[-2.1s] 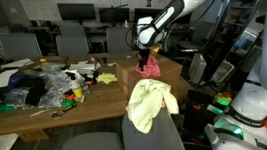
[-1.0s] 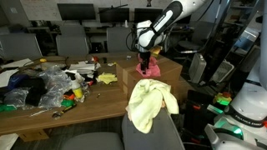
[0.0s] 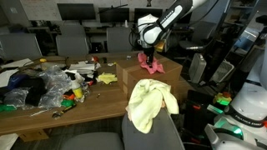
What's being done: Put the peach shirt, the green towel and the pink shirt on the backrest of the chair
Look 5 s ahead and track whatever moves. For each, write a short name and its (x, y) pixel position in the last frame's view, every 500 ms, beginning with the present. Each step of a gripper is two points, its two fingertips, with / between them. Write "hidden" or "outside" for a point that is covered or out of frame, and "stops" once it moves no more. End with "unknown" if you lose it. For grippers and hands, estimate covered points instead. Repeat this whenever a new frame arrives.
pink shirt: (151, 64) (155, 58) (158, 53) (161, 44) (167, 38) (170, 40) (174, 42) (175, 44) (172, 50) (170, 57) (171, 62)
gripper: (152, 66)/(152, 67) (159, 55)/(159, 56) (160, 40)/(160, 41) (165, 26)/(165, 27) (172, 15)/(171, 17) (176, 11)/(176, 13) (183, 15)/(184, 17) (183, 16)/(184, 18) (179, 24)/(180, 27) (178, 32)/(180, 34) (183, 32)/(186, 35)

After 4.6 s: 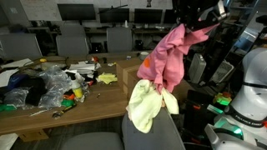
pink shirt: (169, 58) (172, 63) (174, 66) (176, 67) (177, 67) (178, 73) (177, 73) (175, 74) (169, 79) (164, 86) (162, 91)
gripper: (178, 32)/(180, 35) (185, 33)/(188, 36) (191, 40)/(194, 43) (192, 40)/(196, 42) (192, 38)/(196, 40) (195, 35)/(201, 37) (190, 35)/(195, 37) (187, 36)/(192, 37) (179, 42)/(184, 43) (174, 55)/(178, 56) (177, 58)/(180, 60)

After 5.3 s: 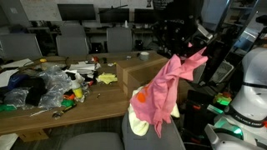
pink shirt: (161, 93) (156, 101) (153, 104) (153, 105) (152, 104) (152, 103) (152, 103) (152, 103) (152, 105) (152, 106) (153, 107)
gripper: (175, 62)/(179, 63) (169, 74)/(172, 75) (167, 77)/(169, 79) (168, 79)/(170, 81) (167, 77)/(168, 79) (165, 77)/(167, 78) (166, 78)/(167, 80) (166, 78)/(167, 80) (163, 74)/(167, 81) (162, 69)/(168, 83) (165, 59)/(171, 73)

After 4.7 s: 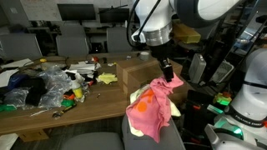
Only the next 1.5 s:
gripper: (162, 67)/(168, 81) (167, 55)/(173, 69) (173, 42)/(176, 54) (183, 39)/(182, 48)

